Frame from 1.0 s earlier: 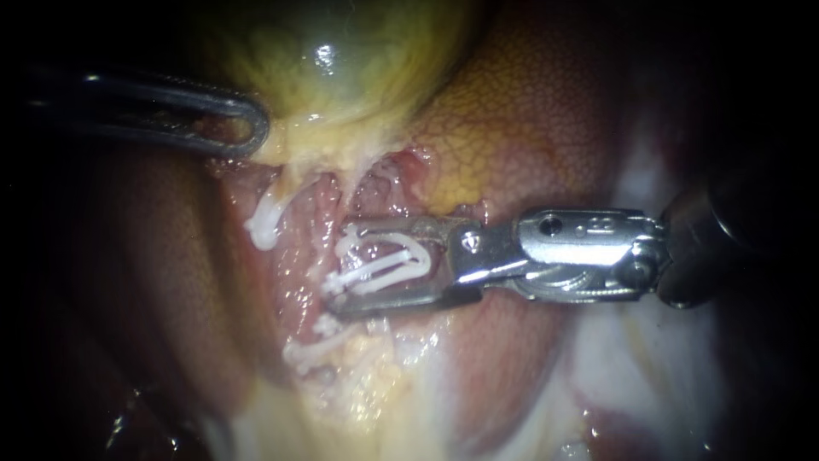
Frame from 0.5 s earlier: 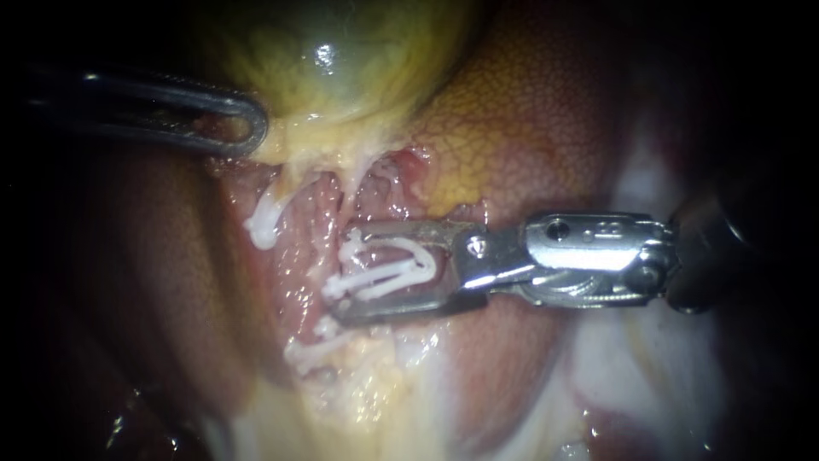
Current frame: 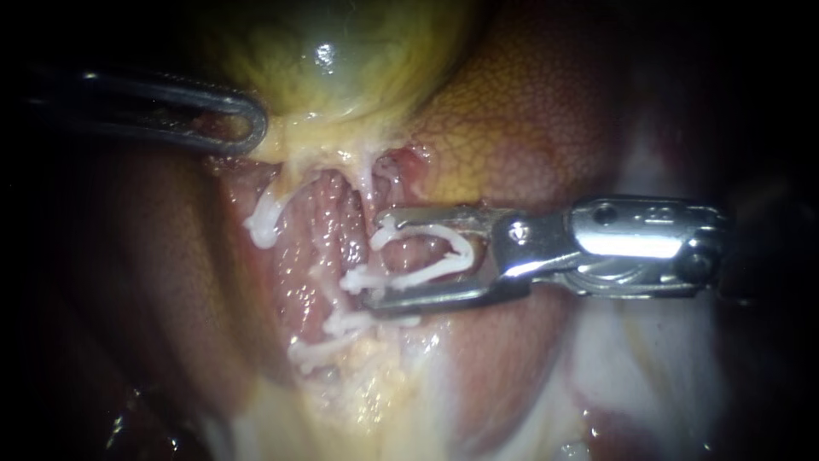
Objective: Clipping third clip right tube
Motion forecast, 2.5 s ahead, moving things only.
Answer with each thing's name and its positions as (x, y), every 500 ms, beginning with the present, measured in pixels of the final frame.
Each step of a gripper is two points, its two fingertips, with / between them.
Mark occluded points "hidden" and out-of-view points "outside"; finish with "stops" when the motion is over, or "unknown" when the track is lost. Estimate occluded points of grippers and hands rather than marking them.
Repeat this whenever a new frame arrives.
white surgical clip: (421, 254) (443, 233) (415, 221) (386, 209) (371, 220) (354, 191)
right gripper: (381, 215)/(366, 302) (403, 199)/(385, 275) (377, 188)/(362, 257) (351, 178)/(338, 238) (320, 191)/(325, 264) (299, 163)/(305, 220)

